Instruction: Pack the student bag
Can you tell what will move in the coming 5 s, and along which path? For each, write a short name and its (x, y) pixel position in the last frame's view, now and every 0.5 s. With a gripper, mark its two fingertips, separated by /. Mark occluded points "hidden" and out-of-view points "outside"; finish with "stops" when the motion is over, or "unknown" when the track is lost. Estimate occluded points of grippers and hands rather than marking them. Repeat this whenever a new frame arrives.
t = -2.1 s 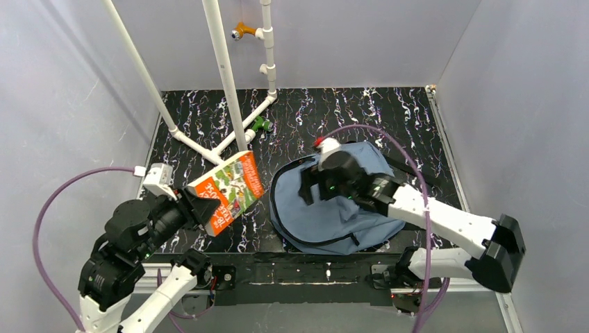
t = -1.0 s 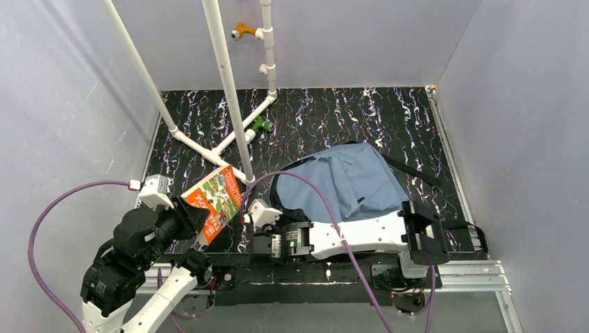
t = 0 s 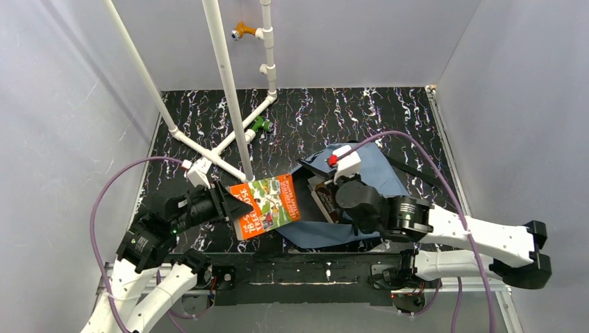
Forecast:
orange book: (264, 206) (293, 199) (316, 194) (337, 190) (346, 190) (349, 190) (347, 192) (345, 193) (344, 193) hidden hidden
left gripper: (252, 208)/(248, 212) (280, 202)/(276, 206) (303, 198)/(299, 203) (324, 195)/(320, 200) (335, 192)/(333, 198) (339, 191)/(336, 197) (336, 193)/(333, 204) (333, 194)/(330, 209) (330, 194)/(326, 214) (324, 191)/(321, 214) (317, 202)/(314, 223)
right gripper: (318, 171)/(322, 175) (319, 171)/(322, 175) (319, 172)/(323, 175) (319, 172)/(323, 176) (321, 173)/(325, 177) (330, 175)/(334, 179) (325, 179)/(329, 182) (321, 182)/(324, 186) (318, 185)/(322, 189) (320, 186)/(323, 189) (318, 197)/(325, 204)

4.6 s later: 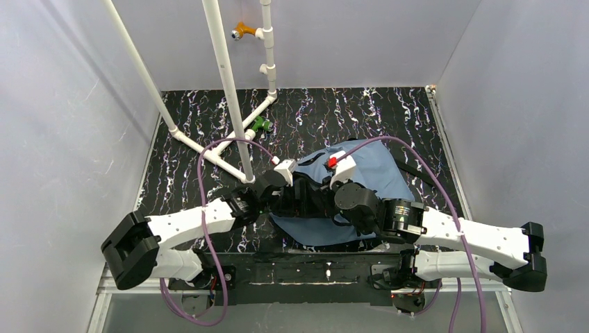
blue backpack: (344, 194) (344, 194) (343, 194) (343, 194) (342, 193) (339, 195) (335, 198) (333, 196) (331, 190) stops
left gripper: (322, 190)/(319, 214) (315, 205)/(312, 226) (308, 220)/(305, 237) (305, 219)/(302, 238) (301, 218)/(299, 238) (304, 223)/(305, 243) (309, 230)/(315, 248) (325, 237)/(329, 254) (341, 237)/(337, 247) (352, 236)/(347, 247) (350, 233)/(345, 246)
right gripper: (320, 186)/(324, 190) (317, 201)/(325, 209) (314, 215)/(327, 228) (329, 223)/(342, 236) (340, 230)/(348, 241) (337, 234)/(347, 244) (330, 237)/(344, 247) (339, 231)/(349, 241) (341, 220)/(346, 227) stops

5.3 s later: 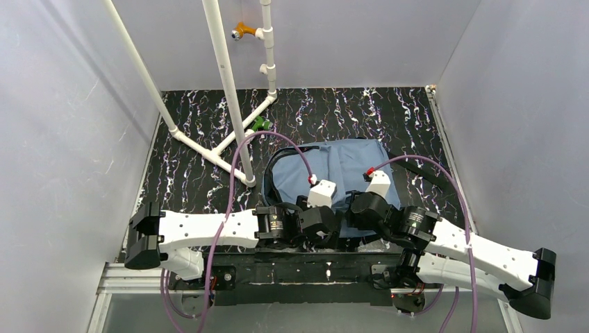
blue backpack: (331, 190) (331, 190) (331, 190) (325, 181) (326, 182) (328, 184) (321, 178) (320, 180) (321, 184) (323, 185) (326, 184)
left gripper: (339, 229)/(333, 246) (353, 226)/(349, 238) (353, 225)/(351, 236) (323, 216)/(319, 227) (333, 220)/(328, 233) (348, 226)/(343, 242) (310, 220)/(306, 234) (320, 223)/(315, 237) (343, 226)/(338, 241) (353, 226)/(348, 241) (321, 223)/(316, 238)
right gripper: (343, 214)/(347, 221) (345, 214)/(349, 221) (345, 214)/(349, 221) (358, 199)/(361, 206) (358, 199)/(363, 212) (355, 202)/(361, 221) (367, 202)/(371, 213) (354, 200)/(366, 213) (348, 204)/(361, 222) (355, 212)/(361, 225) (357, 214)/(361, 219)

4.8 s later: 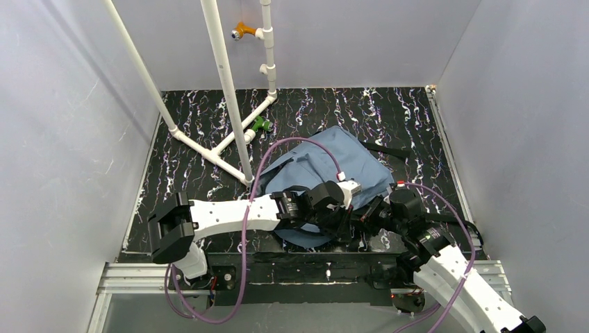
blue backpack: (323, 185) (330, 183) stops
left gripper: (354, 226)/(350, 242) (287, 220)/(281, 234) (309, 217)/(302, 246) (343, 212)/(327, 237) (345, 218)/(324, 242) (340, 220)/(328, 234) (330, 225)/(326, 230) (334, 224)/(326, 239) (362, 221)/(350, 246) (372, 228)/(365, 239) (345, 232)/(340, 238)
right gripper: (358, 216)/(362, 222) (356, 211)/(360, 215) (366, 210)/(370, 214) (361, 211)/(367, 218) (356, 216)/(362, 222) (354, 217)/(359, 222) (354, 216)/(359, 221) (354, 216)/(359, 221) (358, 215)/(362, 220) (362, 212)/(366, 217) (365, 206)/(369, 211)

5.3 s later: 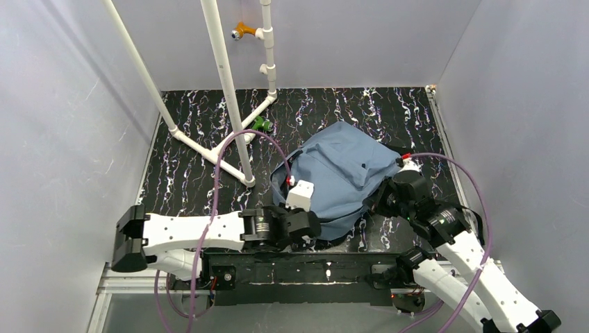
blue backpack: (335, 180) (342, 187) (350, 189) (352, 185) (352, 172) stops
left gripper: (318, 235)/(314, 240) (339, 238)/(334, 245) (355, 241)/(346, 249) (351, 237)/(343, 246) (333, 226)/(327, 233) (348, 221)/(338, 234) (355, 213)/(344, 224) (360, 223)/(347, 236) (368, 211)/(353, 227) (372, 214)/(357, 231) (370, 221)/(358, 231)
right gripper: (365, 201)/(370, 207) (364, 191)/(375, 203) (375, 210)/(387, 221) (379, 214)/(384, 219) (386, 192)/(390, 197) (383, 187)/(392, 193) (376, 201)/(388, 213) (375, 213)/(382, 220) stops

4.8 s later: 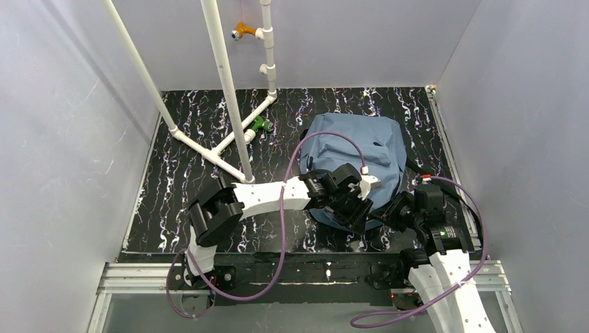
blue backpack: (352, 172) (352, 172) (352, 172) (352, 172) (352, 172) (352, 172) (352, 172) (354, 167) (358, 163) (362, 164) (363, 163)
left gripper: (368, 221)/(359, 233) (373, 223)/(358, 227) (370, 221)/(356, 227) (364, 218)/(355, 230) (362, 220)/(356, 228) (360, 220)/(356, 225) (343, 215)/(339, 218) (330, 204)/(326, 207) (345, 204)/(342, 207) (357, 207)/(354, 210) (344, 197)/(341, 200)
right gripper: (375, 215)/(380, 221) (377, 218)/(381, 223) (376, 219)/(380, 224) (375, 220)/(379, 224) (375, 220)/(379, 224) (375, 220)/(379, 224) (376, 219)/(380, 224) (380, 205)/(386, 211) (379, 199)/(390, 210) (380, 207)/(389, 216) (384, 209)/(388, 214)

